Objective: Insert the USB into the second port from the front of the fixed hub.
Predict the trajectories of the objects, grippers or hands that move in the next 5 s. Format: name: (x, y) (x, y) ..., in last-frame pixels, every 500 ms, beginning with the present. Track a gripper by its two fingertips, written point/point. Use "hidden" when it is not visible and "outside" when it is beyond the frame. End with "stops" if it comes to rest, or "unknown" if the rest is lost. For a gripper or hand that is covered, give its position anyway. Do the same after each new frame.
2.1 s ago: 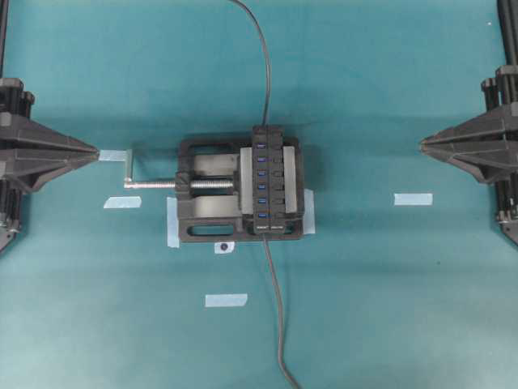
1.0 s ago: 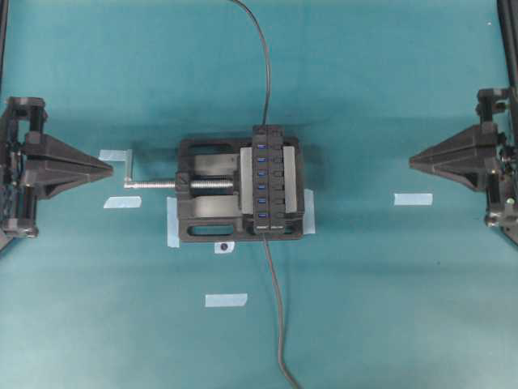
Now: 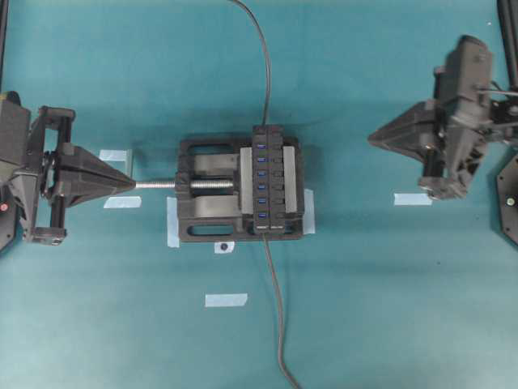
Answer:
robot's right gripper: (371, 138)/(371, 138) (341, 131)/(341, 131) (310, 121)/(310, 121) (282, 120)/(282, 120) (282, 122)/(282, 121) (278, 144)/(282, 105) (263, 149)/(267, 103) (257, 148)/(261, 103) (259, 136)/(260, 119) (262, 131)/(262, 127) (260, 127)/(260, 124)

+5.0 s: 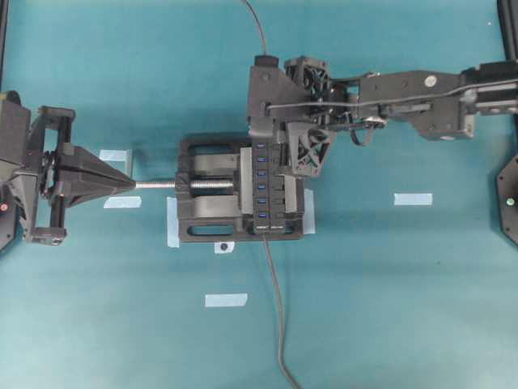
robot's right gripper: (260, 127)/(260, 124) (264, 126)/(264, 123) (265, 128)/(265, 124) (263, 146)/(263, 143) (263, 168)/(263, 164) (258, 182)/(258, 178) (260, 190)/(260, 187) (262, 193)/(262, 189) (262, 195)/(262, 192) (262, 196)/(262, 193) (265, 198)/(266, 194)

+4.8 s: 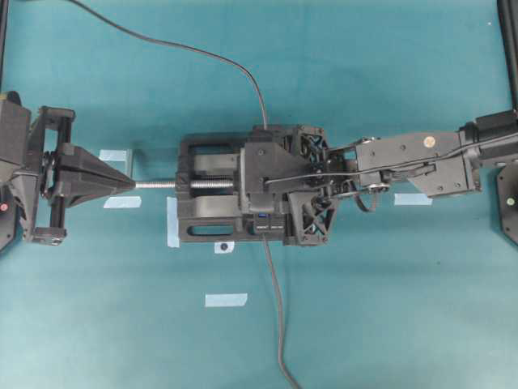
robot's right gripper: (264, 197)/(264, 193) (267, 198)/(267, 195) (269, 199)/(269, 196) (272, 200)/(272, 197) (272, 201)/(272, 197) (273, 217)/(273, 185) (277, 219)/(278, 176) (276, 218)/(277, 174) (277, 218)/(277, 174) (276, 216)/(276, 173) (279, 213)/(279, 168)

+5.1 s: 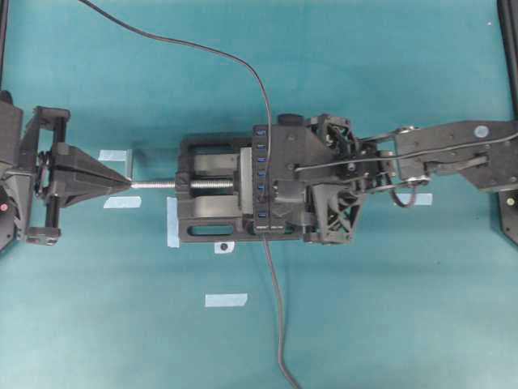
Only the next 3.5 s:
robot's left gripper: (122, 175)/(122, 177) (121, 175)/(121, 177) (121, 175)/(121, 177) (119, 175)/(118, 177) (118, 174)/(118, 177) (118, 174)/(118, 177) (117, 174)/(117, 177) (111, 174)/(111, 176)
robot's right gripper: (281, 213)/(281, 168) (287, 213)/(287, 167) (293, 215)/(293, 169) (289, 216)/(289, 170) stops

